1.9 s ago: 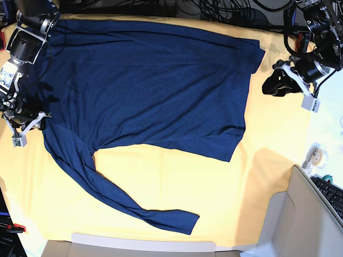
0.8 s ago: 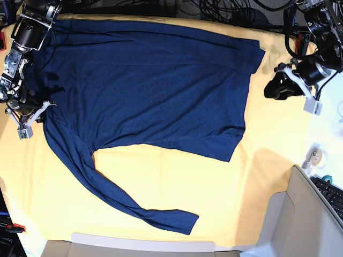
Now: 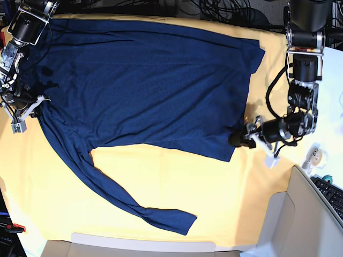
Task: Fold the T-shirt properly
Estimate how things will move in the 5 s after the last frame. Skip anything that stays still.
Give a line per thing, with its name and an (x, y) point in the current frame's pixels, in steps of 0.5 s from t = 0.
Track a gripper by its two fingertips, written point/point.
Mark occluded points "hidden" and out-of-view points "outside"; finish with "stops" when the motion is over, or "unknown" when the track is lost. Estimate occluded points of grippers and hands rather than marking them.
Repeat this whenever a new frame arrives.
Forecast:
navy long-sleeved T-shirt: (135, 93) (135, 93) (135, 93) (134, 93) (134, 93) (134, 92) (132, 86) (127, 78) (125, 77) (124, 75) (123, 74)
robot's left gripper: (239, 136)/(231, 137) (235, 138)/(227, 139) (246, 137)/(237, 138) (224, 135)/(216, 136) (219, 134)/(218, 134) (231, 140)/(231, 140) (243, 131)/(242, 131) (253, 106)/(253, 106) (253, 83)/(252, 83) (255, 78)/(249, 74) (255, 78)/(249, 74)
robot's right gripper: (41, 107)/(40, 107) (41, 107)/(40, 107) (41, 108)/(41, 108) (41, 107)/(40, 107) (41, 108)/(41, 108) (40, 107)/(40, 107) (32, 105)/(32, 105) (21, 91)/(21, 91) (23, 82)/(23, 82) (25, 76)/(23, 76) (20, 94)/(4, 94)

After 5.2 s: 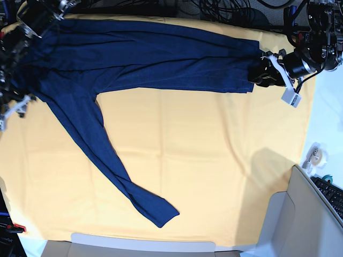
navy long-sleeved T-shirt: (123, 74) (123, 74) (123, 73) (124, 73) (127, 69) (128, 65) stops
robot's right gripper: (30, 112)/(14, 111) (74, 136)/(60, 135) (92, 138)/(77, 138) (90, 136)/(89, 136) (104, 109)/(103, 110) (127, 62)/(126, 63) (125, 49)/(124, 50) (138, 51)/(126, 62) (140, 133)/(126, 132) (129, 146)/(118, 138) (134, 154)/(125, 145)

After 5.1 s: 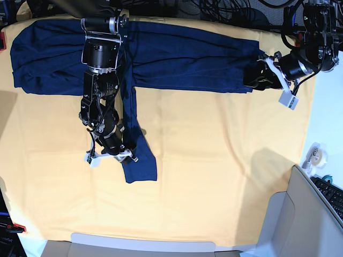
robot's left gripper: (251, 82)/(245, 78) (255, 85)/(249, 82) (283, 99)/(276, 97) (283, 99)/(276, 97) (283, 99)/(276, 96) (283, 99)/(276, 96) (283, 99)/(276, 97) (284, 72)/(277, 68) (282, 64)/(275, 61) (274, 76)/(262, 71) (266, 76)/(255, 72)
robot's right gripper: (134, 153)/(125, 146) (146, 143)/(146, 143) (214, 98)/(214, 98) (231, 83)/(231, 84) (247, 71)/(247, 71) (249, 66)/(247, 69) (258, 71)/(250, 83) (151, 129)/(139, 130) (117, 103)/(105, 102) (108, 97)/(97, 95) (92, 95)/(81, 92)

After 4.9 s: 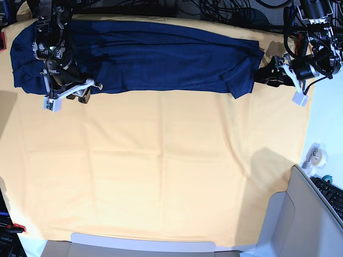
navy long-sleeved T-shirt: (130, 58) (130, 58) (130, 58) (129, 58) (125, 59) (107, 58) (99, 57) stops
robot's left gripper: (267, 76)/(256, 73) (255, 67)/(245, 59) (247, 59)/(237, 50) (240, 58)/(239, 57) (232, 69)/(231, 67) (173, 61)/(172, 59) (142, 61)/(142, 59) (133, 62)/(132, 60) (128, 61)/(127, 58) (107, 72)/(105, 58) (155, 80)/(154, 77)
robot's right gripper: (90, 95)/(79, 92) (91, 95)/(81, 92) (92, 94)/(82, 91) (92, 93)/(81, 90) (54, 86)/(44, 80) (25, 73)/(17, 66) (25, 70)/(17, 63) stops

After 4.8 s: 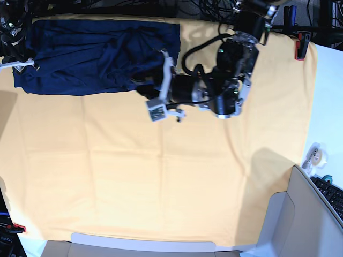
robot's left gripper: (137, 83)/(134, 74) (144, 61)/(144, 61) (136, 65)/(136, 64) (145, 61)/(145, 61) (143, 58)/(143, 58) (134, 52)/(134, 52) (109, 44)/(109, 44) (132, 64)/(132, 64) (124, 61)/(124, 61) (98, 65)/(98, 65) (139, 115)/(135, 110)
robot's right gripper: (27, 68)/(19, 62) (26, 71)/(19, 65) (27, 68)/(20, 61) (29, 67)/(22, 60) (29, 67)/(22, 60) (29, 67)/(22, 60) (29, 67)/(22, 60) (29, 67)/(22, 60) (29, 67)/(22, 60) (29, 67)/(22, 60) (25, 74)/(15, 72)

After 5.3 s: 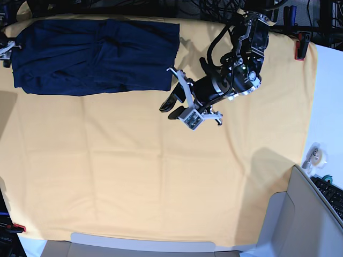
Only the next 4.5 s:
navy long-sleeved T-shirt: (95, 57) (95, 57) (96, 57) (97, 57) (99, 57) (120, 56) (128, 58) stops
robot's left gripper: (168, 111)/(162, 105) (173, 101)/(167, 95) (173, 102)/(166, 96) (173, 103)/(167, 96) (173, 102)/(167, 96) (201, 116)/(194, 111) (206, 114)/(199, 109) stops
robot's right gripper: (9, 61)/outside (16, 69)/(5, 64) (28, 72)/(18, 69) (39, 74)/(29, 71) (38, 70)/(38, 70) (96, 72)/(95, 72) (124, 80)/(124, 81) (155, 75)/(154, 76) (169, 58)/(162, 68) (153, 76)/(137, 93)

